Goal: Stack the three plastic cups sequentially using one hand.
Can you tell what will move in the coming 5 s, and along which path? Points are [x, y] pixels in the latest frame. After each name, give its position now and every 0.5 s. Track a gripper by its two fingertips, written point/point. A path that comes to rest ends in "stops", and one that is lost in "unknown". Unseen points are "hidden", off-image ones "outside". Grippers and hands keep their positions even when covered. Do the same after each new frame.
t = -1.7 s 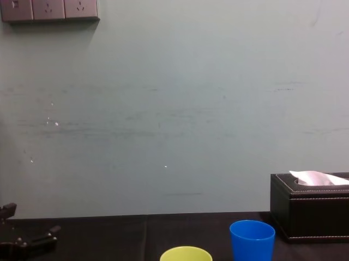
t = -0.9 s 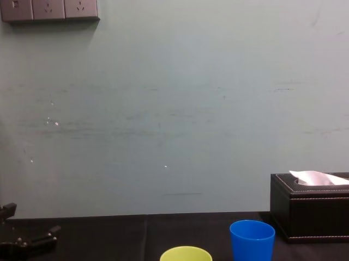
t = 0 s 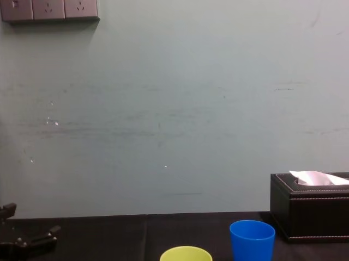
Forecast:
purple plastic cup: hidden hidden hidden hidden [297, 249] [302, 196] [288, 175] [275, 182] [269, 187] [264, 192] [259, 196]
right gripper: outside outside outside outside outside [284, 193]/[312, 181] [269, 172]/[296, 162] [257, 178]/[283, 168] [252, 183]/[276, 173] [246, 188]/[270, 178] [242, 192]/[265, 183]

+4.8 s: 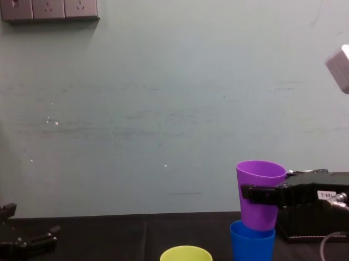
purple plastic cup: [260, 195] [258, 198] [257, 203] [255, 210] [254, 217] [252, 243] stops
right gripper: [243, 191]/[266, 181] [241, 195]/[263, 185] [240, 200]/[262, 190] [238, 208]/[259, 197] [237, 209]/[261, 197] [234, 210]/[271, 195] [237, 209]/[274, 192] [254, 199]/[292, 181] [264, 241]/[301, 214] [283, 260]/[325, 260] outside

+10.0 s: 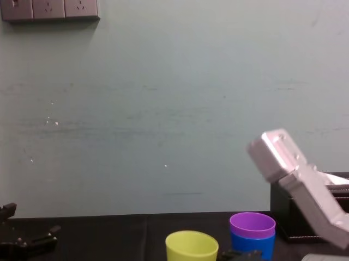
yellow plastic cup: [191, 260] [214, 229] [237, 198] [258, 174] [264, 181] [262, 187] [256, 192] [255, 201] [255, 203] [252, 237] [252, 237]
right gripper: [176, 260]/[199, 260] [198, 231]/[222, 226] [220, 200]/[244, 193] [241, 177]/[264, 167] [247, 184]/[271, 174] [245, 190]/[268, 180] [239, 195]/[262, 184] [239, 204]/[261, 194] [238, 207]/[261, 195] [235, 208]/[272, 192] [245, 201]/[284, 186]

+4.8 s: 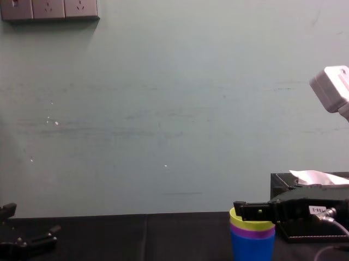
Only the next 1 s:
right gripper: [235, 208]/[272, 192] [261, 191]/[302, 177] [298, 202]/[336, 187]

